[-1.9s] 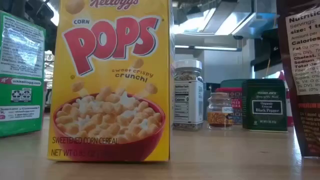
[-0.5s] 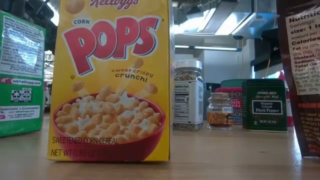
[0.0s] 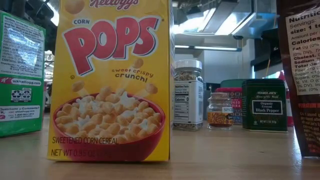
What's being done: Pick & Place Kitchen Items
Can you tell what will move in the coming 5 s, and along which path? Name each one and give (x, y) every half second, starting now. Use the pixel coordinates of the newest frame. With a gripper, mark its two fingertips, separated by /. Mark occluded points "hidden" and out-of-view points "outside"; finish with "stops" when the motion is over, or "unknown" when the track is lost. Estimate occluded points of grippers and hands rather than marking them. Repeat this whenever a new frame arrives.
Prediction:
robot's right gripper: (262, 33)/(262, 34) (263, 33)/(262, 33) (262, 17)/(261, 18) (266, 14)/(256, 24) (255, 16)/(255, 28) (278, 44)/(286, 53) (282, 55)/(293, 61) (277, 69)/(288, 73) (277, 77)/(289, 79) (278, 81)/(290, 82) (290, 87)/(304, 87)

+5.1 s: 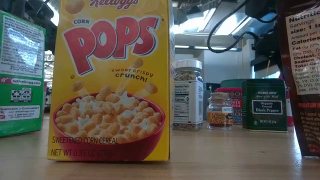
small pink and white container: (283, 99) (283, 99) (283, 99) (283, 99) (275, 83) (256, 44) (236, 5) (193, 28) (166, 27) hidden hidden
robot's left gripper: (85, 41)/(84, 41) (85, 41)/(84, 41) (85, 41)/(84, 41) (85, 41)/(84, 41) (85, 41)/(84, 41) (85, 41)/(84, 41) (85, 39)/(84, 38) (86, 32)/(86, 32) (86, 24)/(86, 23) (90, 18)/(86, 10) (118, 18)/(114, 8)
robot's right gripper: (291, 91)/(306, 90) (288, 105)/(302, 104) (280, 110)/(292, 110) (277, 110)/(288, 109) (279, 109)/(286, 108) (280, 53)/(283, 55) (234, 11)/(233, 18) (192, 33)/(190, 38) (173, 22)/(172, 27) (170, 21)/(169, 26) (157, 10)/(157, 15)

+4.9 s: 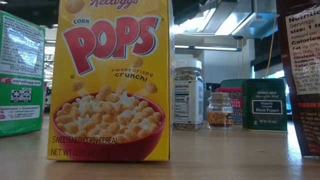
robot's left gripper: (112, 14)/(107, 4) (134, 29)/(130, 21) (147, 26)/(143, 19) (154, 27)/(152, 18) (154, 28)/(152, 21) (154, 12)/(152, 5) outside outside outside outside outside
robot's right gripper: (162, 17)/(161, 22) outside/(150, 1) (150, 8)/(150, 13) (150, 12)/(150, 16) (149, 11)/(150, 16) outside outside outside outside outside outside

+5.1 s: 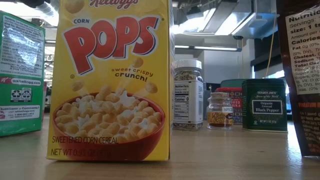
robot's left gripper: outside outside outside outside outside outside outside outside (148, 4)/(148, 1) (134, 51)/(136, 50) (122, 65)/(125, 64)
robot's right gripper: outside outside outside outside outside outside outside outside (156, 7)/(164, 7) (177, 23)/(183, 21) (181, 32)/(187, 27)

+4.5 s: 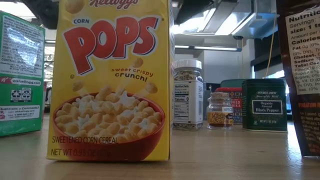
robot's left gripper: (134, 51)/(136, 50) (122, 65)/(125, 64) (123, 76)/(126, 75) (125, 77)/(128, 76) (135, 72)/(138, 71) (138, 85)/(141, 84) (139, 92)/(142, 91) (139, 90)/(143, 89) (140, 75)/(145, 71) (139, 56)/(138, 49) (122, 47)/(120, 40)
robot's right gripper: (177, 23)/(183, 21) (181, 32)/(187, 27) (180, 39)/(186, 34) (180, 39)/(186, 34) (180, 39)/(186, 34) (179, 38)/(185, 34) (179, 39)/(185, 34) (178, 40)/(185, 35) (179, 40)/(185, 35) (170, 41)/(171, 42) (154, 30)/(155, 36)

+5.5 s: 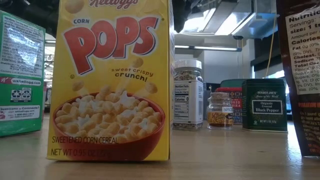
robot's left gripper: (114, 53)/(112, 48) (113, 55)/(111, 49) (113, 56)/(111, 51) (112, 56)/(110, 51) (112, 57)/(110, 52) (112, 58)/(109, 53) (111, 59)/(109, 54) (110, 62)/(107, 57) stops
robot's right gripper: (148, 25)/(149, 36) (146, 48)/(150, 56) (146, 80)/(148, 83) (150, 94)/(150, 94) (149, 94)/(149, 94) (163, 49)/(164, 52) (174, 59)/(177, 61) (173, 80)/(177, 81) (173, 87)/(179, 88) (172, 88)/(178, 89) (170, 99)/(176, 100)

